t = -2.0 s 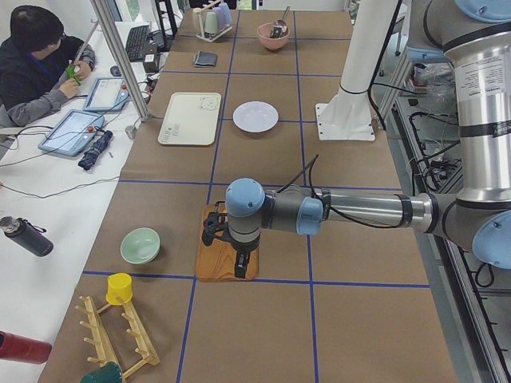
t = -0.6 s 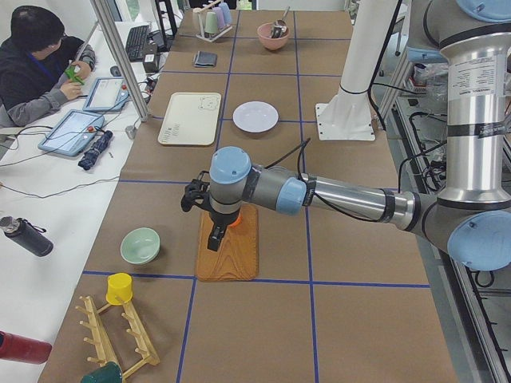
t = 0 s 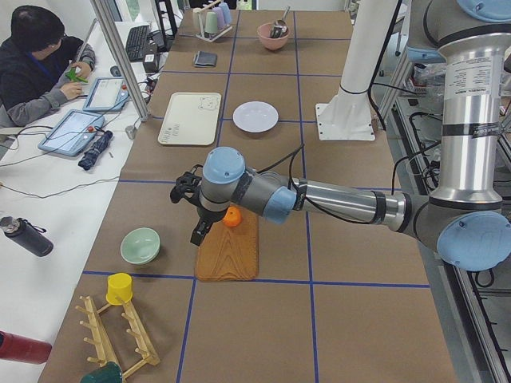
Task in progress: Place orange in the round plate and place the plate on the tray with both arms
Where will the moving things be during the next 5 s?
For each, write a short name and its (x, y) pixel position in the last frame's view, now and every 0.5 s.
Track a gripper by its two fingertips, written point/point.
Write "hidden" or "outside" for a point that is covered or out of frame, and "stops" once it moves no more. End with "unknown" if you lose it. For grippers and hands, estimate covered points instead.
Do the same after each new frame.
orange: (232, 216) (232, 216) (232, 216) (232, 216) (232, 216) (232, 216) (230, 199) (236, 159) (243, 119) (246, 118) (250, 117)
robot's left gripper: (198, 240)/(212, 217) (198, 223)/(212, 201) (222, 215)/(228, 193) (231, 220)/(236, 200) (232, 225)/(237, 206) (227, 225)/(232, 209) (226, 212)/(230, 197) (220, 167)/(223, 153) (239, 129)/(239, 118) (255, 119)/(254, 109) (257, 119)/(256, 110)
robot's right gripper: (245, 4)/outside (242, 11)/(240, 6) (245, 30)/(246, 25) (248, 41)/(249, 34) (248, 41)/(249, 35) (248, 42)/(249, 35) (248, 42)/(249, 35) (248, 42)/(248, 36) (244, 46)/(246, 40) (241, 52)/(246, 49) (244, 58)/(248, 54)

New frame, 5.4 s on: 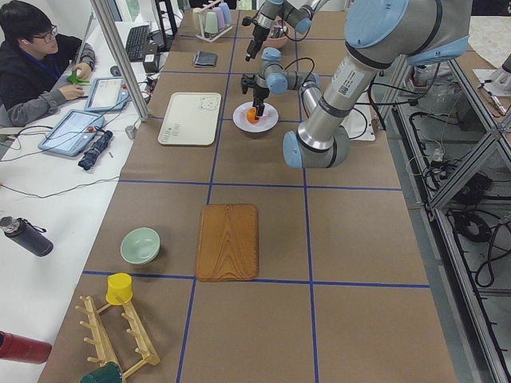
orange: (253, 116) (253, 116) hidden hidden hidden (253, 116) (253, 116) (253, 116) (249, 114) (242, 112) (234, 105)
white round plate: (255, 117) (255, 117) (255, 117) (255, 117) (255, 117) (255, 117) (255, 117) (255, 117) (253, 115) (247, 112) (240, 105)
robot's left gripper: (256, 121)/(254, 109) (241, 122)/(242, 110) (213, 153)/(219, 140) (191, 199)/(201, 182) (177, 265)/(193, 240) (192, 296)/(205, 266) (194, 297)/(206, 267) (194, 297)/(206, 267) (195, 298)/(207, 267) (196, 297)/(208, 267) (199, 297)/(211, 267)
robot's right gripper: (247, 63)/(252, 60) (251, 70)/(259, 70) (255, 78)/(264, 81) (258, 83)/(267, 87) (259, 88)/(269, 92) (260, 98)/(269, 101) (260, 106)/(268, 108) (259, 111)/(267, 112) (259, 109)/(261, 110) (254, 104)/(255, 105) (247, 95)/(248, 96)

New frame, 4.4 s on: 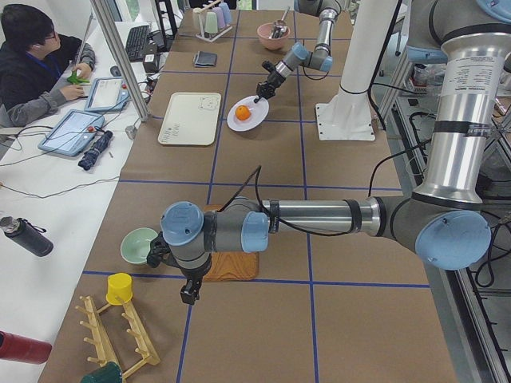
orange: (243, 113) (235, 106) (228, 99) (205, 103) (189, 107) (187, 112) (184, 117) stops
white round plate: (248, 113) (241, 106) (234, 98) (212, 103) (195, 108) (193, 111) stops
robot's left gripper: (196, 297)/(208, 267) (198, 297)/(210, 267) (211, 295)/(221, 264) (223, 287)/(230, 257) (223, 286)/(230, 256) (222, 285)/(229, 255) (221, 284)/(229, 254) (221, 285)/(229, 255) (223, 287)/(230, 256) (226, 286)/(233, 256) (234, 291)/(240, 261)
robot's right gripper: (255, 105)/(257, 106) (248, 96)/(249, 97) (236, 88)/(237, 89) (214, 93)/(215, 94) (203, 103)/(204, 104) (200, 105)/(201, 105) (200, 101)/(209, 102) (202, 88)/(209, 82) (206, 55)/(208, 46) (217, 24)/(215, 15) (240, 10)/(237, 3)

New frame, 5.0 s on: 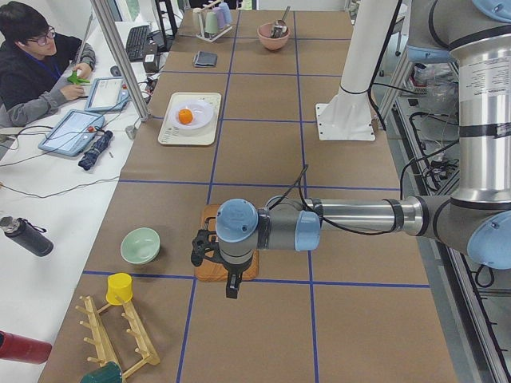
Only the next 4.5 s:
robot's right gripper: (240, 10)/(237, 3) (252, 8)/(249, 0) stops

